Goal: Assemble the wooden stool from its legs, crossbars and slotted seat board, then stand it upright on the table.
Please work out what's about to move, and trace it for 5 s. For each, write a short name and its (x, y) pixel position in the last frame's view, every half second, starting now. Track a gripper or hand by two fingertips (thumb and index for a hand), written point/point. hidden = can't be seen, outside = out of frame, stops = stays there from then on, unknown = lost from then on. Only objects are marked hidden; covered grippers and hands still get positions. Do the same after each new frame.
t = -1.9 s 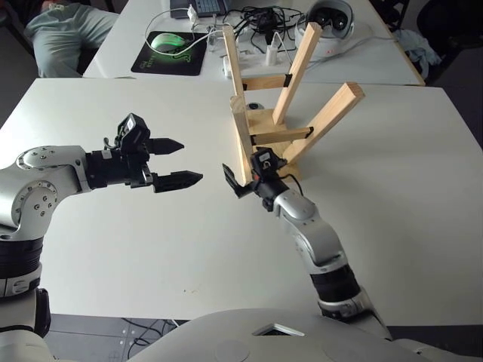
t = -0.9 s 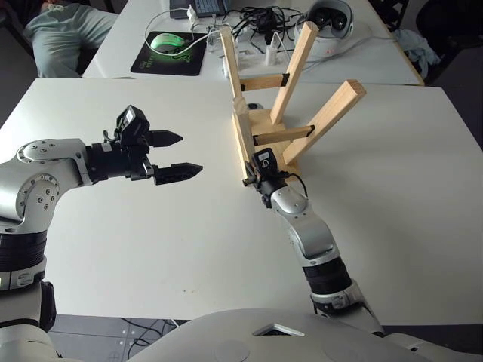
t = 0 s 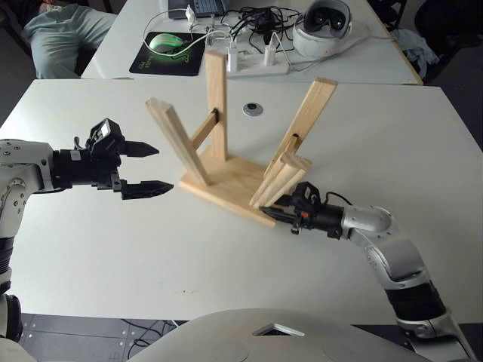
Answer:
wooden stool: (237, 156) (241, 172) (241, 219) (243, 213) (244, 207) (244, 207) (244, 207) (238, 206) (238, 190) (226, 149) (222, 122)
left gripper: (159, 152)/(174, 186) (134, 190)/(139, 228) (134, 179)/(137, 218) (139, 199)/(143, 236) (144, 219)/(148, 255) (129, 221)/(134, 256) (128, 213)/(130, 247) (127, 213)/(131, 245) (132, 224)/(138, 255) (132, 230)/(145, 258) (110, 193)/(136, 216)
right gripper: (260, 208)/(269, 198) (267, 225)/(275, 215) (287, 259)/(292, 244) (299, 239)/(303, 227) (312, 219)/(313, 210) (316, 261)/(321, 236) (286, 281)/(294, 249) (286, 279)/(295, 255) (299, 243)/(306, 227) (292, 167)/(297, 169) (301, 132)/(312, 139)

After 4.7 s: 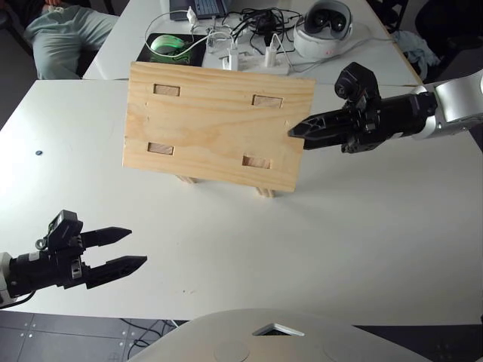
wooden stool: (220, 130) (223, 117) (226, 104) (227, 97) stops
left gripper: (132, 232)/(147, 259) (96, 167)/(128, 187) (60, 103)/(108, 115) (37, 53)/(97, 57) (34, 22)/(97, 19) (42, 13)/(105, 9) (54, 10)/(115, 6) (58, 7)/(118, 2) (38, 0)/(101, 0) (56, 0)/(118, 0) (60, 2)/(120, 0)
right gripper: (288, 134)/(291, 143) (310, 131)/(326, 136) (333, 128)/(362, 129) (349, 105)/(386, 104) (356, 51)/(394, 51) (359, 47)/(387, 47) (363, 54)/(376, 55) (365, 57)/(373, 58) (360, 53)/(368, 54) (358, 54)/(366, 55) (353, 55)/(361, 57)
person's hand: outside outside outside outside outside outside outside (88, 5)/(94, 11) outside (153, 11)/(161, 17) (162, 32)/(177, 36)

